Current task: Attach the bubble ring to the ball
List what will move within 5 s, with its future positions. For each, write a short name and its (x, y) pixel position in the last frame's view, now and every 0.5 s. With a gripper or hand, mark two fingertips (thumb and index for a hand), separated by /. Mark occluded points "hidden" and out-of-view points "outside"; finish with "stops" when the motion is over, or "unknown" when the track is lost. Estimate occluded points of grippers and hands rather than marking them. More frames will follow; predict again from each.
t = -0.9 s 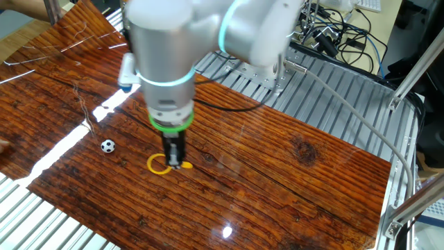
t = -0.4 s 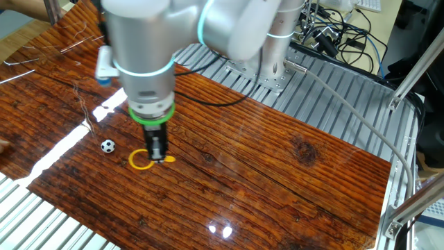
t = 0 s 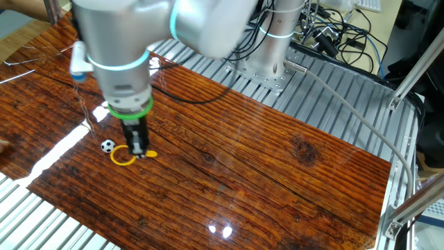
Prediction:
yellow bubble ring: (131, 155) (120, 149) (114, 145) (112, 144) (112, 144) (112, 144) (115, 143) (116, 142) (116, 142) (116, 142) (115, 145)
human hand: (1, 146)/(9, 143) (1, 146)/(9, 143) (1, 146)/(9, 143) (1, 146)/(9, 143) (4, 144)/(14, 143) (12, 139)/(25, 144) (54, 120)/(68, 131) (63, 117)/(77, 127) (61, 117)/(76, 128) (55, 119)/(68, 128) (40, 121)/(51, 126)
gripper: (140, 153)/(140, 150) (131, 148)/(131, 145) (122, 143)/(122, 140) (123, 143)/(123, 140) (123, 144)/(123, 141) (123, 144)/(123, 140) (123, 142)/(123, 139) (129, 141)/(129, 138) (126, 140)/(126, 137) (126, 139)/(126, 135) (130, 141)/(129, 136)

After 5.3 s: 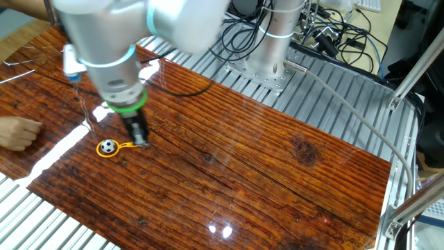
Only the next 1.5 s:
human hand: (32, 123)/(41, 125) (45, 122)/(55, 127) (62, 121)/(72, 128) (69, 120)/(78, 129)
gripper: (145, 145)/(144, 142) (170, 146)/(170, 146) (179, 141)/(179, 141) (180, 141)/(180, 141)

